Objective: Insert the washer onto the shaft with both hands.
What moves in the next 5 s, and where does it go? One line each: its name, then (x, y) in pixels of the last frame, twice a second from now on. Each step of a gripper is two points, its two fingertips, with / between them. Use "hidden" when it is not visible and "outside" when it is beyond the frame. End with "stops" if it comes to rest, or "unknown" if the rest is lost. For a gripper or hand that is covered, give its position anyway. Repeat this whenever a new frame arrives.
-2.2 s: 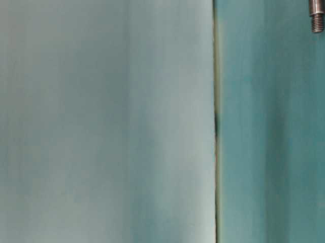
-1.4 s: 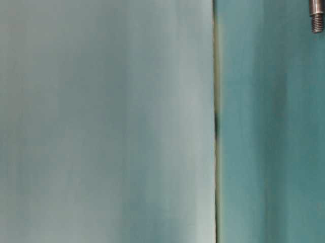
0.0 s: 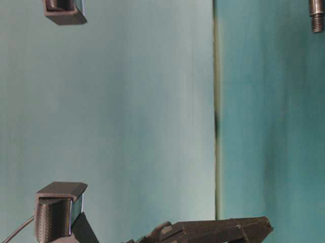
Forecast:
left gripper: (271, 227)/(267, 220) (274, 220)/(269, 213) (293, 229)/(267, 215) (312, 221)/(285, 209) (324, 218)/(314, 205) (324, 216)/(321, 204) (324, 215)/(324, 204) stops
right gripper: outside outside outside outside (288, 0)/(270, 0) (300, 0)/(281, 0) (312, 0)/(292, 0) (323, 0)/(303, 0) stops

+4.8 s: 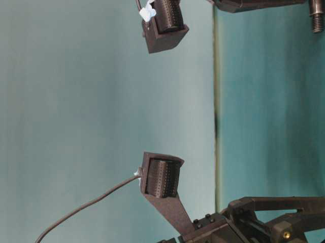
threaded metal shaft: (317, 6) (317, 6) (317, 6) (317, 6) (317, 6) (317, 6) (318, 6) (310, 6) (293, 9) (254, 19) (233, 24)
metal washer: hidden hidden hidden hidden hidden hidden hidden hidden (312, 203) (261, 175) (228, 153)
left gripper: (324, 217)/(324, 204) (324, 215)/(324, 204) (324, 215)/(324, 203) (324, 217)/(324, 203) (324, 217)/(324, 204) (324, 215)/(324, 205) (324, 212)/(324, 207) (324, 210)/(323, 206) (315, 204)/(310, 200) (265, 176)/(260, 172) (231, 153)/(227, 151)
right gripper: (324, 0)/(305, 0) (324, 0)/(305, 0) (324, 0)/(305, 0) (324, 0)/(306, 0) (324, 0)/(306, 0) (324, 0)/(311, 0) (324, 0)/(315, 0) (315, 0)/(308, 0) (299, 0)/(292, 0) (263, 1)/(258, 3) (245, 7)/(239, 9)

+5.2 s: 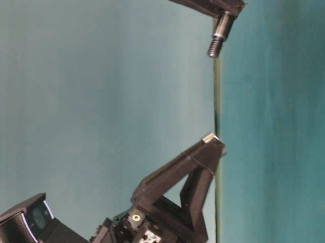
threaded metal shaft: (224, 26) (230, 32) (246, 45) (256, 55) (255, 61) (251, 65) (250, 69) (250, 71) (249, 74) (251, 74) (252, 74)
metal washer: (214, 145) (198, 134) (208, 128) (221, 112) (229, 99) (233, 92) (236, 85) (241, 81) (247, 74) (251, 72) (251, 73)
left gripper: (217, 144)/(213, 142) (201, 131)/(198, 130) (212, 126)/(208, 125) (225, 109)/(221, 108) (233, 95)/(229, 94) (237, 87)/(233, 87) (241, 80)/(237, 80) (246, 74)/(242, 75) (251, 66)/(248, 67) (255, 65)/(252, 66) (260, 70)/(248, 70)
right gripper: (238, 9)/(232, 11) (245, 15)/(239, 17) (262, 29)/(256, 31) (273, 41)/(266, 41) (273, 48)/(266, 48) (270, 54)/(263, 54) (269, 58)/(262, 58) (269, 61)/(262, 60) (268, 65)/(261, 64) stops

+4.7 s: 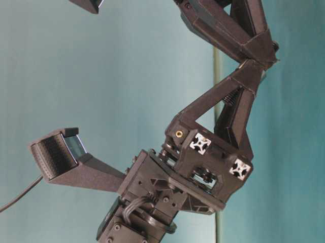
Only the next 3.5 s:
metal washer: (252, 72) (250, 74) (251, 74) (252, 74) (256, 72) (258, 71) stops
left gripper: (256, 64)/(253, 66) (263, 75)/(244, 73) (259, 83)/(240, 83) (238, 113)/(221, 112) (227, 159)/(210, 151) (220, 186)/(204, 174) (221, 187)/(204, 174) (223, 188)/(206, 175)

